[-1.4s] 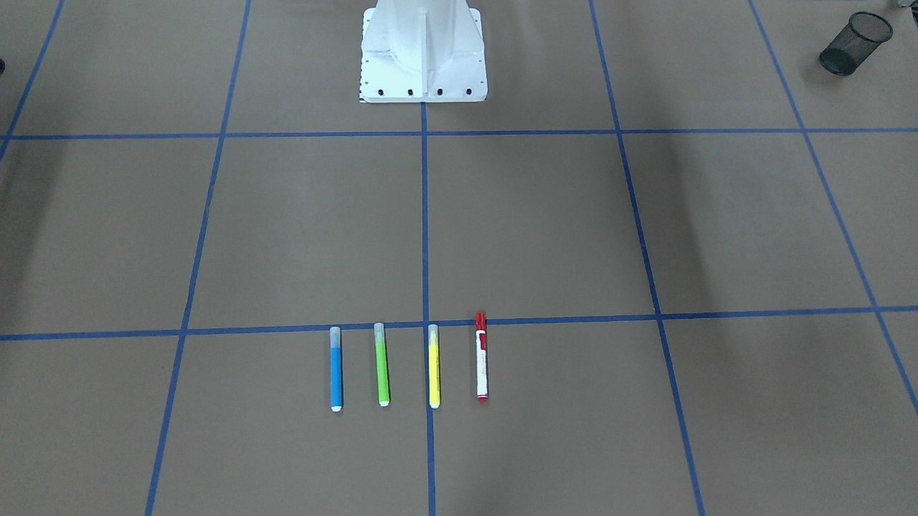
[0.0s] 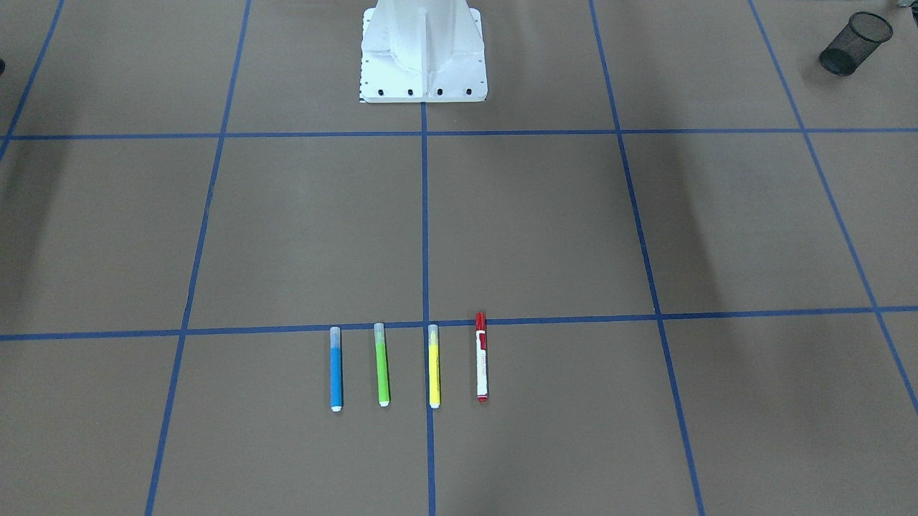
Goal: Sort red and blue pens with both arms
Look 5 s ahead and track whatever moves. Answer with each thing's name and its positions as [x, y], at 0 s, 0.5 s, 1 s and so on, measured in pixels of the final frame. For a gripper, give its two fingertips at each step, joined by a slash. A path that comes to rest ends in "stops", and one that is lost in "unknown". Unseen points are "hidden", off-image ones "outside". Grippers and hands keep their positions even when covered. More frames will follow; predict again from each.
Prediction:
robot's left gripper: outside outside outside outside outside [837, 346]/[772, 333] [646, 327]/[587, 323] [538, 325]/[483, 324] [500, 327]/[449, 325] [497, 331]/[453, 330] [491, 333]/[461, 332]
robot's right gripper: outside outside outside outside outside outside [52, 333]/outside [141, 338]/[78, 346] [185, 332]/[123, 339] [194, 331]/[133, 338] [195, 331]/[134, 338]

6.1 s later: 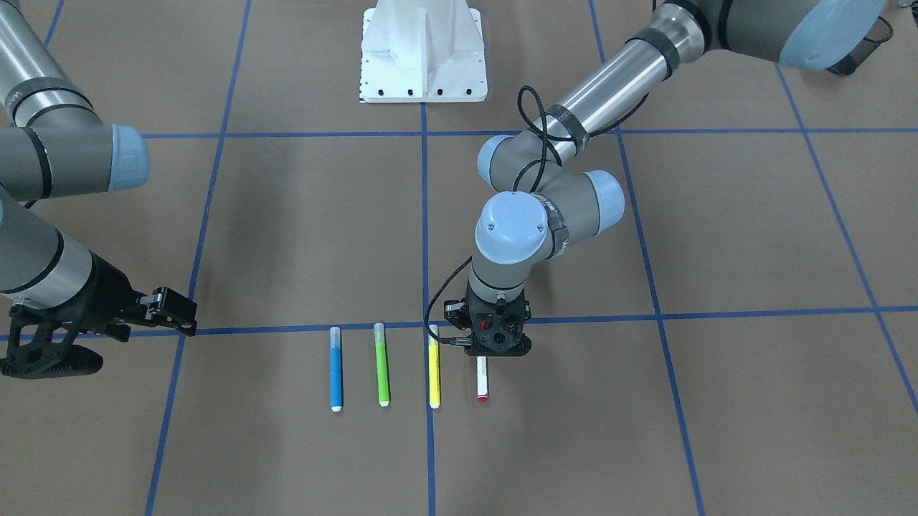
red and white marker: [482, 357] [540, 381] [598, 406] [656, 430] [666, 433] stops
robot's left gripper: [484, 334]/[467, 333] [491, 345]/[482, 345] [561, 381]/[550, 382] [647, 394]/[637, 394] [657, 395]/[646, 395] stops
robot's right gripper: [193, 331]/[132, 337] [196, 332]/[135, 338] [254, 327]/[193, 332] [346, 322]/[286, 330] [349, 333]/[294, 338] [342, 344]/[299, 348] [347, 344]/[308, 349] [350, 346]/[316, 352] [346, 347]/[323, 351] [342, 348]/[327, 351] [341, 352]/[331, 354]

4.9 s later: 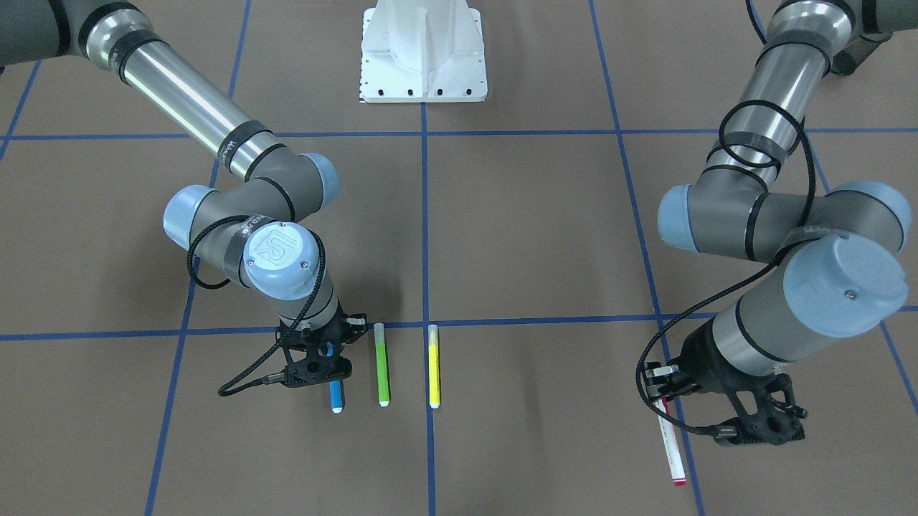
red and white marker: [668, 433] [670, 434] [757, 446] hidden hidden hidden hidden hidden hidden hidden hidden
blue pen: [334, 370] [334, 384] [251, 407] [132, 412] hidden hidden hidden hidden hidden hidden hidden
robot's left gripper: [658, 395]/[648, 396] [660, 396]/[650, 397] [729, 405]/[719, 405] [883, 409]/[871, 409] outside outside outside outside outside outside outside
robot's right gripper: [339, 350]/[329, 352] [339, 361]/[328, 363] [267, 376]/[254, 378] [150, 385]/[136, 388] outside outside outside outside outside outside outside

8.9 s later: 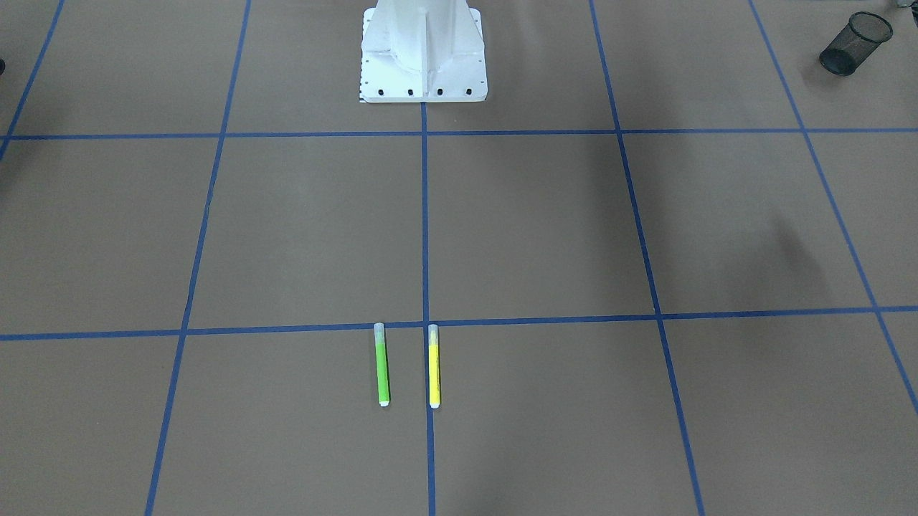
red and white marker: hidden hidden hidden hidden hidden [895, 6] [889, 6] [884, 6] [876, 10] [867, 18] [861, 29]
robot's left gripper: outside outside outside [909, 3]/[905, 7] outside outside outside outside outside outside outside/[871, 21]

